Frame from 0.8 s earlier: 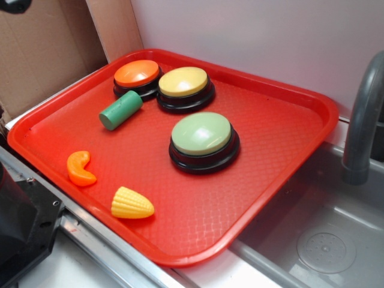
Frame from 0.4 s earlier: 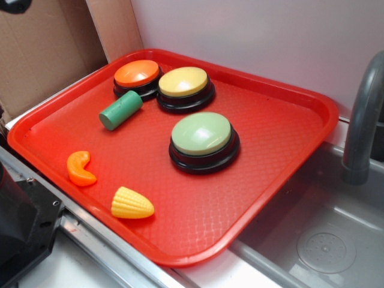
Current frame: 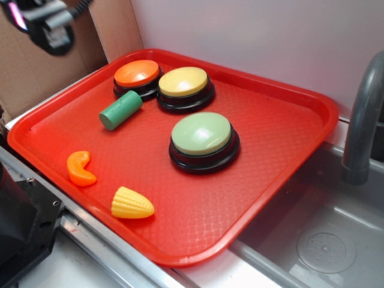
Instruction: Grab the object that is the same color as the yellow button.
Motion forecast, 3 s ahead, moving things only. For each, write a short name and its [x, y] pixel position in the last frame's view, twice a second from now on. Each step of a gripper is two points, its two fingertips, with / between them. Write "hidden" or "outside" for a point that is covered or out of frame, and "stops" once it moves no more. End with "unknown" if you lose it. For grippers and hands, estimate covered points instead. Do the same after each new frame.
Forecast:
yellow toy corn: [131, 204] [131, 204] [131, 204] [131, 204] [131, 204] [129, 179] [121, 114]
robot's right gripper: [44, 37]/[68, 53] [122, 104]/[138, 135] [135, 156]/[150, 192] [132, 190]/[149, 226] [136, 199]/[150, 223] [135, 190]/[148, 209] [129, 107]/[147, 120]

